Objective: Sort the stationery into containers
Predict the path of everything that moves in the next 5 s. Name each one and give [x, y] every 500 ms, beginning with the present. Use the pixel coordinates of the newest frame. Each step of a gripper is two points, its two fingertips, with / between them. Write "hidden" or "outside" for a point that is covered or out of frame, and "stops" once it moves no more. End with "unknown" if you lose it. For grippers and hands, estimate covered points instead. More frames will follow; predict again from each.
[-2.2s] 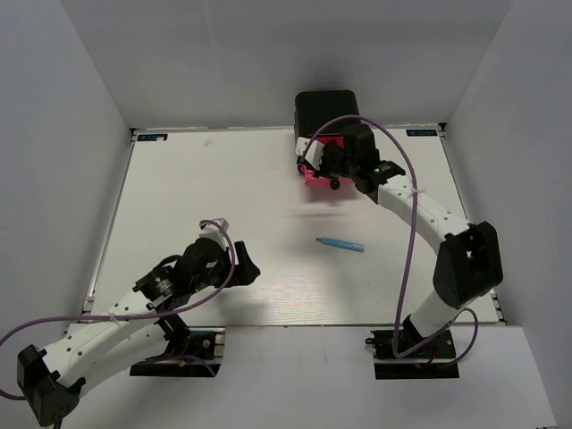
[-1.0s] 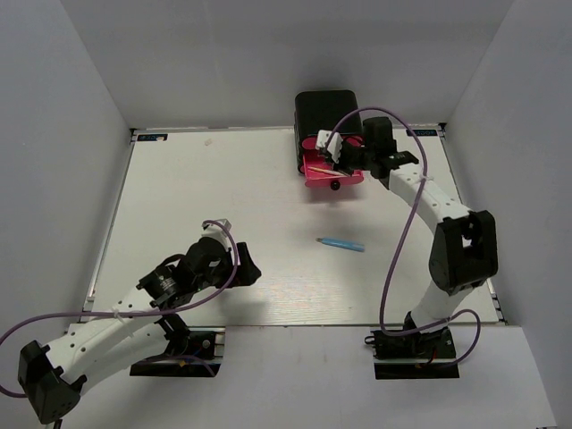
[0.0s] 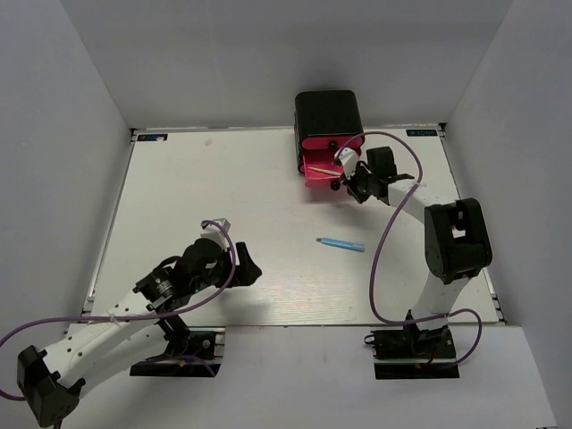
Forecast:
pink middle drawer: [333, 169] [331, 164] [330, 158] [329, 154] [329, 151] [329, 151] [329, 151] [330, 150] [330, 150] [329, 150] [324, 152]
pink bottom drawer: hidden hidden hidden [328, 164] [328, 164] [328, 164] [328, 163] [329, 163] [329, 162] [327, 165] [322, 175]
robot's left gripper: [235, 271]/[260, 271] [235, 271]/[260, 271] [237, 271]/[262, 271] [242, 269]/[267, 269] [250, 258]/[274, 259] [297, 226]/[297, 226] [312, 202]/[321, 196] [321, 179]/[329, 171] [322, 172]/[330, 163] [325, 173]/[329, 168] [317, 191]/[325, 182]
robot's right gripper: [348, 192]/[348, 192] [346, 178]/[346, 178] [341, 172]/[341, 172] [343, 157]/[343, 157] [341, 152]/[341, 152] [340, 174]/[360, 163] [366, 188]/[366, 188] [372, 186]/[372, 186] [376, 187]/[376, 187] [376, 188]/[376, 188] [357, 207]/[370, 196]

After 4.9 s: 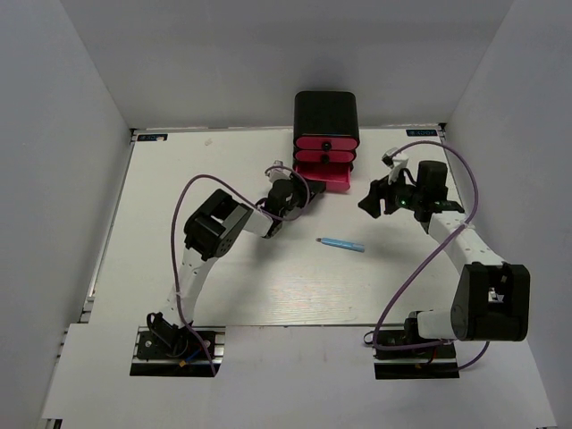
blue marker pen: [341, 244] [341, 244] [341, 244] [341, 246] [324, 176] hidden [324, 178] stops
robot's left gripper: [318, 188]/[323, 183] [310, 204]/[322, 194] [281, 219]/[298, 216] [238, 234]/[258, 243] [231, 243]/[252, 254] [230, 243]/[251, 254] [231, 244]/[253, 252] [280, 236]/[280, 236] [311, 211]/[318, 207] [319, 196]/[328, 189] [321, 190]/[326, 187]
robot's right gripper: [359, 203]/[373, 194] [345, 239]/[349, 229] [340, 252]/[344, 236] [342, 245]/[342, 245] [325, 172]/[326, 169] [324, 171]/[325, 168] [324, 169]/[326, 163] [343, 177]/[343, 177] [378, 194]/[384, 192] stops

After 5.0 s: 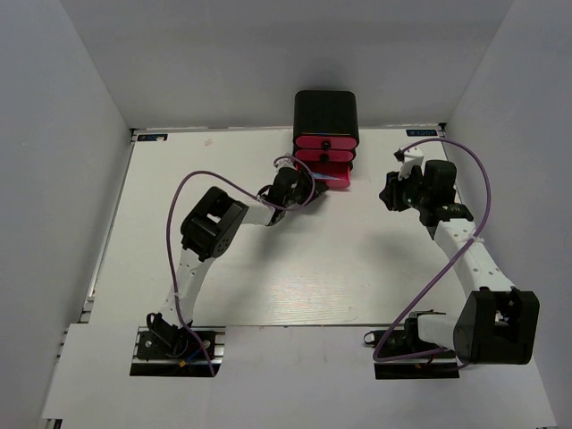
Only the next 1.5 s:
pink bottom drawer: [323, 173] [324, 165] stops
robot's left gripper: [321, 190]/[326, 186] [323, 178]/[328, 174] [324, 175]/[329, 171] [299, 214]/[314, 205]

